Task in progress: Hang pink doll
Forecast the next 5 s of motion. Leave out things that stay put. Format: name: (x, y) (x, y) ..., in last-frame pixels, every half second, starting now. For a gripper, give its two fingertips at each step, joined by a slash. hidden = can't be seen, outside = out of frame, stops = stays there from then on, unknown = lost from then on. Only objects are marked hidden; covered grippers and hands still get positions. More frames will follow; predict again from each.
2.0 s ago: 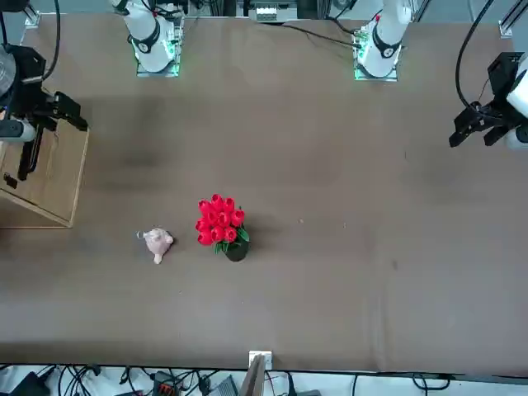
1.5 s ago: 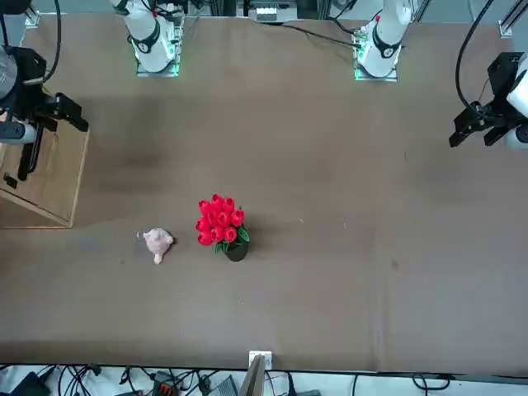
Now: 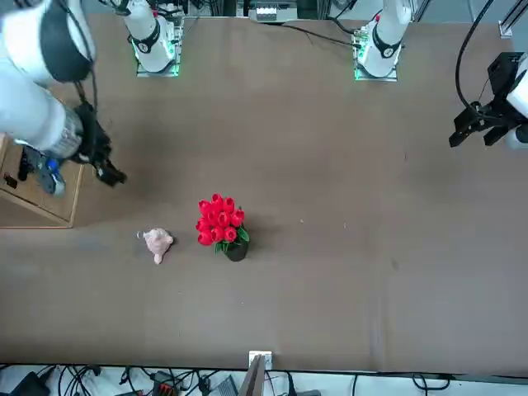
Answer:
pink plush doll: (158, 243) (158, 243) (158, 243) (158, 243) (158, 243) (157, 243) (156, 243) (155, 243) (153, 243) (117, 232) (80, 219)
left gripper: (125, 179)/(112, 185) (158, 221)/(147, 225) (170, 241)/(156, 241) (171, 249)/(151, 246) (170, 251)/(149, 247) (169, 251)/(148, 247) (167, 250)/(148, 247) (165, 250)/(147, 246) (164, 249)/(146, 246) (130, 240)/(112, 236) (91, 230)/(76, 226)

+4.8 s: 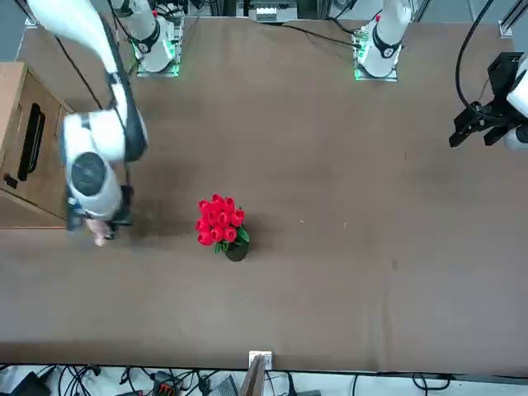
pink plush doll: (99, 226) (60, 212) (29, 200) (26, 194) (29, 195) (32, 199) (34, 201) (34, 201) (34, 200) (40, 199) (44, 197)
left gripper: (112, 236)/(96, 231) (71, 225)/(57, 221) (37, 213)/(24, 210) (33, 203)/(20, 202) (38, 202)/(24, 201) (40, 205)/(26, 205) (40, 207)/(27, 207) (40, 207)/(25, 206) (40, 205)/(22, 205) (45, 206)/(25, 208) (53, 197)/(32, 200)

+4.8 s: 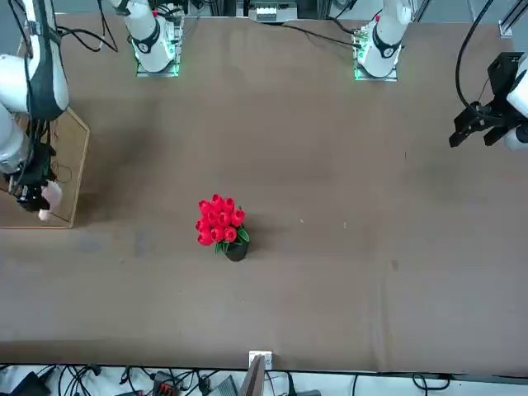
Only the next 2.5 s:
left gripper: (49, 207)/(28, 210) (57, 187)/(36, 191) (79, 160)/(71, 165) (84, 141)/(79, 146) (80, 134)/(76, 139) (80, 134)/(76, 140)

